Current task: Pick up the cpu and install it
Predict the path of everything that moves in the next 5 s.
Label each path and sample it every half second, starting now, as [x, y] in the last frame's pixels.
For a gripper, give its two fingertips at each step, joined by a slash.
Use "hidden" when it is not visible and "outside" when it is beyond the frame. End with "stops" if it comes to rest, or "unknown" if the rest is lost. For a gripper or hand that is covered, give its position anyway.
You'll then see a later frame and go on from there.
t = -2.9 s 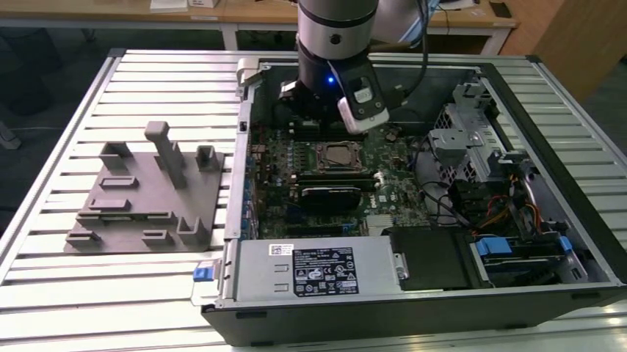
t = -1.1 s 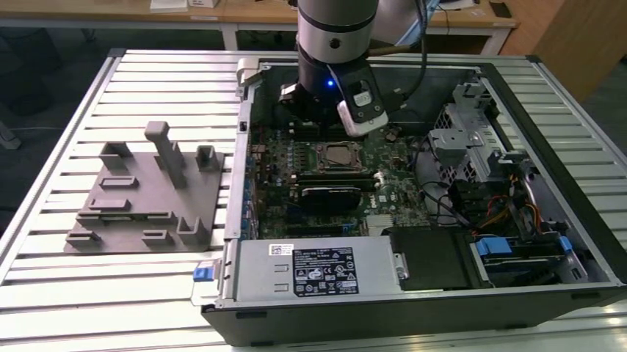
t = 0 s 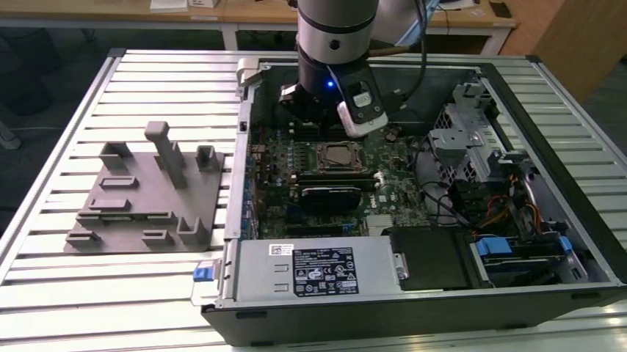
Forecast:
gripper: [323, 141]/[322, 141] [323, 142]/[322, 142] [322, 144]/[322, 144] [322, 146]/[322, 146] [322, 146]/[322, 146] [323, 148]/[322, 148] [324, 149]/[324, 149] [326, 151]/[326, 151] stops

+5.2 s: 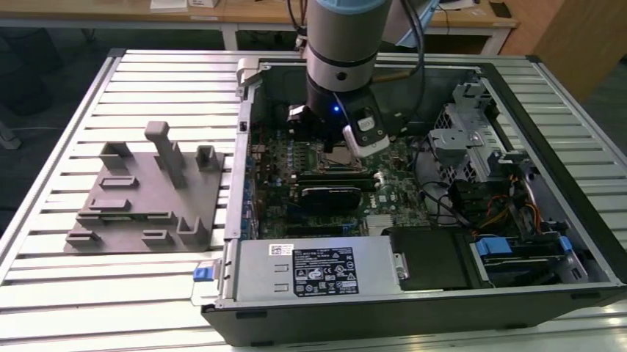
metal CPU socket lever: [321, 141] [321, 143] [321, 144] [321, 146] [321, 147] [321, 149] [321, 150] stops
gripper: [327, 154]/[327, 154] [327, 156]/[327, 156] [327, 158]/[326, 158] [326, 160]/[326, 160] [326, 161]/[326, 161] [326, 163]/[326, 163] [326, 164]/[326, 164] [326, 166]/[325, 166] stops

